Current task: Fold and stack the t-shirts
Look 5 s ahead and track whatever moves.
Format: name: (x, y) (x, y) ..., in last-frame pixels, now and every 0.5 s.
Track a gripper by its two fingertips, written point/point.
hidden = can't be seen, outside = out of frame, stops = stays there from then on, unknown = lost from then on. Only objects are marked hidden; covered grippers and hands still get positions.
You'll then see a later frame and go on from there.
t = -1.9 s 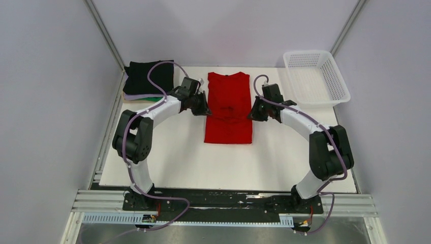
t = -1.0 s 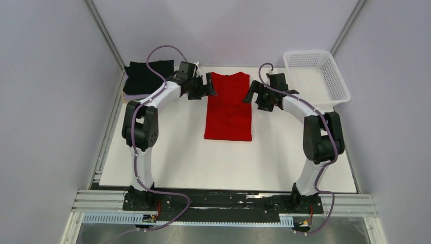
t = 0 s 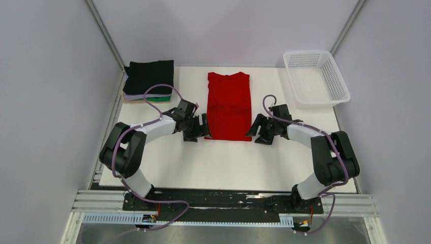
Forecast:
red t-shirt: (228, 107) (229, 107) (228, 116) (226, 129) (223, 122) (223, 120) (223, 118) (223, 117) (223, 116) (223, 117) (224, 124)
robot's left gripper: (198, 140)/(212, 137) (207, 136)/(213, 135) (208, 143)/(208, 143) (202, 152)/(202, 152) (201, 116)/(201, 116) (202, 102)/(202, 102) (204, 101)/(205, 101) (198, 99)/(212, 94) (209, 101)/(222, 96) (211, 100)/(223, 95) (206, 115)/(219, 110)
robot's right gripper: (246, 135)/(255, 141) (247, 136)/(250, 138) (248, 146)/(248, 147) (249, 155)/(249, 155) (247, 120)/(247, 120) (247, 109)/(248, 109) (247, 105)/(248, 106) (246, 97)/(256, 107) (233, 101)/(242, 109) (234, 97)/(243, 107) (233, 108)/(243, 117)

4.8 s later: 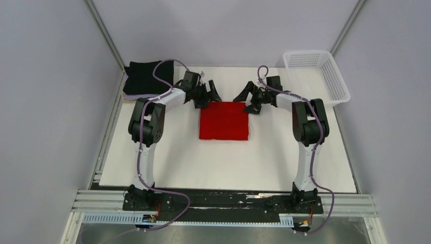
red t-shirt: (224, 121) (224, 129) (224, 133) (222, 131) (217, 127) (206, 111) (188, 91) (177, 72) (171, 62) (162, 66) (155, 70)
robot's left gripper: (208, 106)/(221, 101) (198, 116)/(213, 112) (190, 132)/(206, 127) (204, 135)/(212, 133) (206, 129)/(206, 129) (193, 103)/(193, 103) (178, 81)/(178, 81) (173, 62)/(173, 62) (169, 54)/(169, 54) (153, 55)/(153, 55) (137, 67)/(137, 67)
robot's right gripper: (234, 101)/(243, 111) (237, 106)/(249, 115) (268, 114)/(282, 125) (274, 126)/(289, 137) (278, 128)/(294, 139) (279, 125)/(296, 136) (280, 124)/(297, 135) (280, 125)/(297, 135) (280, 125)/(297, 135) (280, 124)/(297, 135) (279, 121)/(296, 132)

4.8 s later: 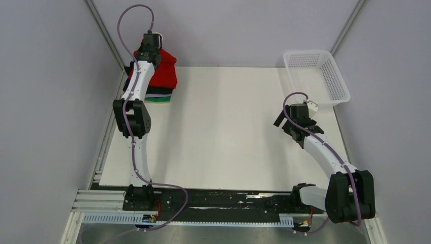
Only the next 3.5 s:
robot's left gripper: (141, 62)/(141, 62) (119, 65)/(136, 67) (130, 65)/(148, 62) (156, 79)/(172, 77) (155, 87)/(171, 86) (136, 69)/(152, 66) (135, 77)/(150, 74) (136, 76)/(153, 70)
robot's right gripper: (279, 122)/(296, 132) (278, 121)/(295, 131) (277, 119)/(294, 130) (275, 120)/(292, 130) (274, 121)/(291, 131) (273, 121)/(290, 131) (272, 120)/(288, 129) (276, 113)/(293, 123)

